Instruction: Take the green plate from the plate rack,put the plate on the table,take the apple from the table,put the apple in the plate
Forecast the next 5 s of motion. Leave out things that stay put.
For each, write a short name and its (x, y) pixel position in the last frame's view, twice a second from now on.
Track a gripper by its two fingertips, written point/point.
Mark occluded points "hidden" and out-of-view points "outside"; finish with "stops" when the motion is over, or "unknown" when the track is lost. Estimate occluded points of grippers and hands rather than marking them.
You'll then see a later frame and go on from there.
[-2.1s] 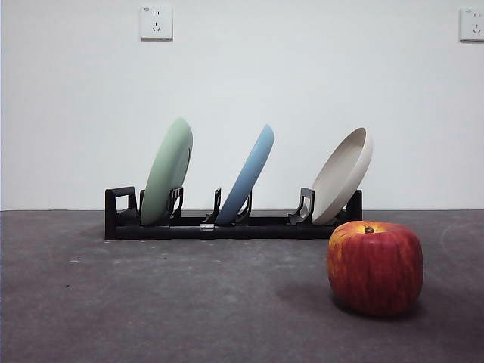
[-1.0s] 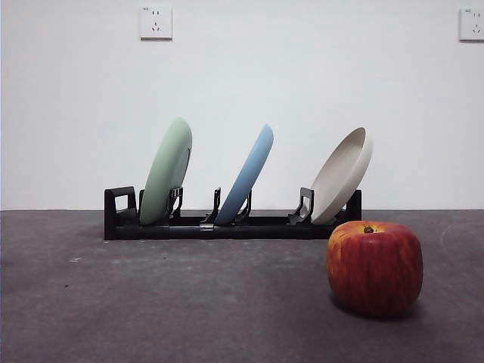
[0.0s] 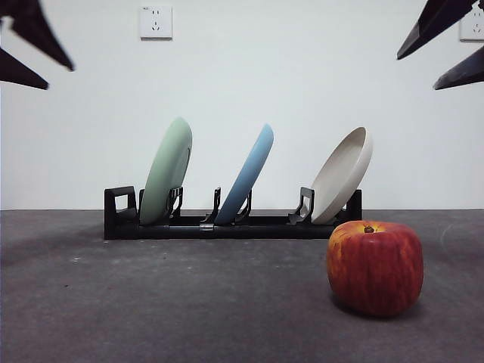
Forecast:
green plate: (166, 172) (166, 172) (166, 172) (166, 172) (153, 119) (131, 58) (137, 92) (173, 221) (178, 268) stops
left gripper: (48, 86)/(73, 70) (116, 86)/(143, 68) (148, 128)/(176, 112) (163, 135)/(182, 130) (168, 76)/(175, 77) outside outside (217, 208)/(228, 218) (228, 284)/(240, 297) outside outside
right gripper: (398, 57)/(434, 88) (396, 56)/(435, 88) (396, 56)/(436, 88) (396, 56)/(436, 88) (396, 57)/(436, 90) (396, 58)/(436, 91) (396, 58)/(436, 91) (396, 59)/(436, 91) (379, 74)/(427, 106) (337, 112)/(404, 138) (344, 272)/(418, 259)

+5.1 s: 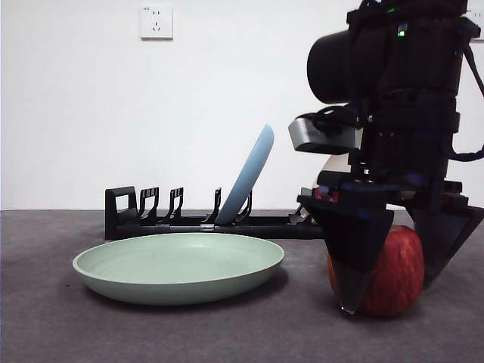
red apple: (375, 268) (373, 242) (223, 127) (183, 240) (189, 239) (184, 240) (178, 240) stops
right gripper: (349, 312)/(423, 289) (343, 277)/(418, 250) (190, 142)/(241, 154) (150, 267)/(208, 262) (158, 267)/(216, 260) (154, 268)/(218, 260) (150, 259)/(225, 252) (166, 158)/(242, 169) (257, 28)/(305, 49) outside (396, 75)/(399, 82)

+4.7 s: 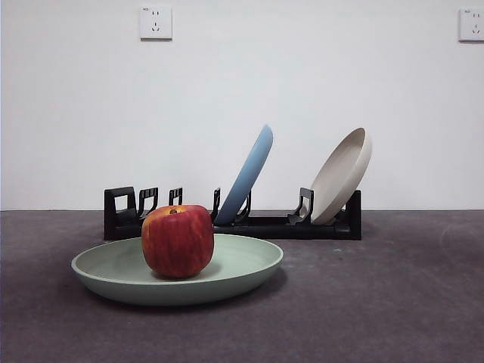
right gripper: outside (396, 75)/(399, 82) (399, 74)/(402, 81) (399, 74)/(402, 82) (399, 74)/(402, 82) (400, 76)/(403, 84) (401, 77)/(404, 85) (440, 51)/(442, 57) outside outside outside

